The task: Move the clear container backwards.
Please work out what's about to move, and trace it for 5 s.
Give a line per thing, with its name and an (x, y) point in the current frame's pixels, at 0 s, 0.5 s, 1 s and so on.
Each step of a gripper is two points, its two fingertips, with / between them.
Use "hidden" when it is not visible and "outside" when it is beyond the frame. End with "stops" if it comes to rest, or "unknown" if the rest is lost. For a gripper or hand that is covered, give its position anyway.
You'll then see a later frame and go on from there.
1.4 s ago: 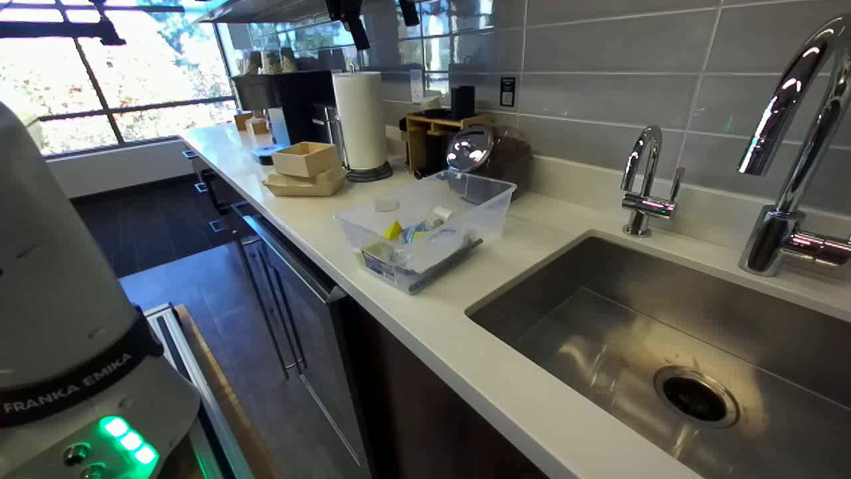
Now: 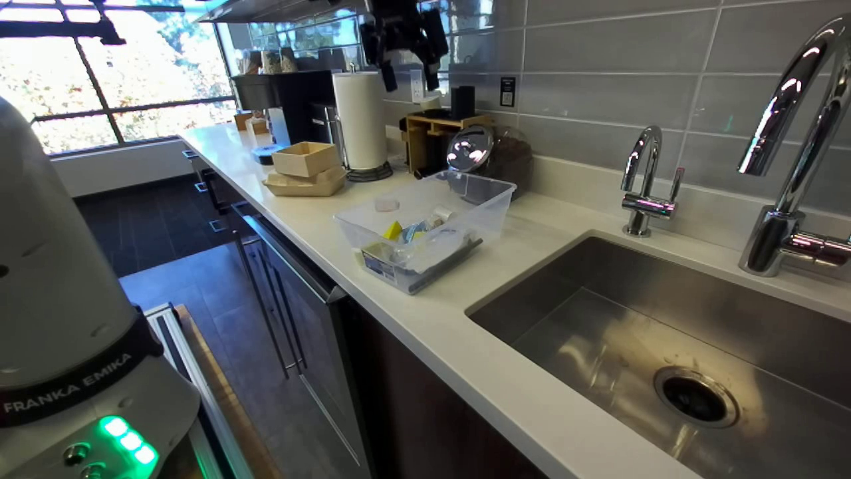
clear plastic container: (424, 230) (424, 230) (424, 230) (424, 230) (424, 230) (424, 230) (424, 230) (429, 233) (439, 235) (446, 232) (453, 228)
gripper: (433, 89)/(394, 91) (448, 148)/(410, 145) (452, 150)/(413, 146) (478, 163)/(438, 159) (503, 183)/(462, 179) (514, 193)/(475, 188) (508, 209)/(483, 205) (499, 212)/(495, 211) (517, 211)/(514, 211) (521, 212)/(518, 211) (524, 209)/(521, 208)

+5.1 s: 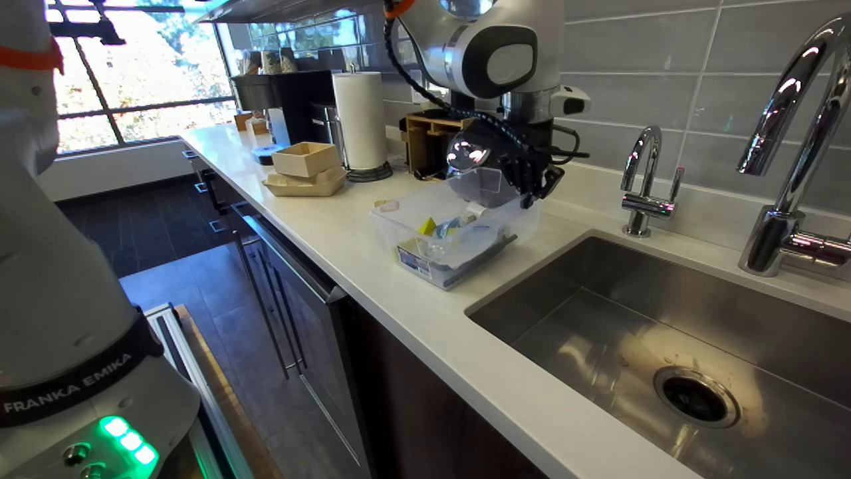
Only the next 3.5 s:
clear plastic container: (455, 228) (477, 224) (490, 216) (506, 208) (514, 206) stops
gripper: (528, 208)/(526, 207) (554, 210)/(551, 209) (562, 199)/(560, 198) (575, 197)/(572, 196) (584, 193)/(581, 192) (592, 192)/(582, 188) (611, 177)/(580, 167) (596, 141)/(556, 130)

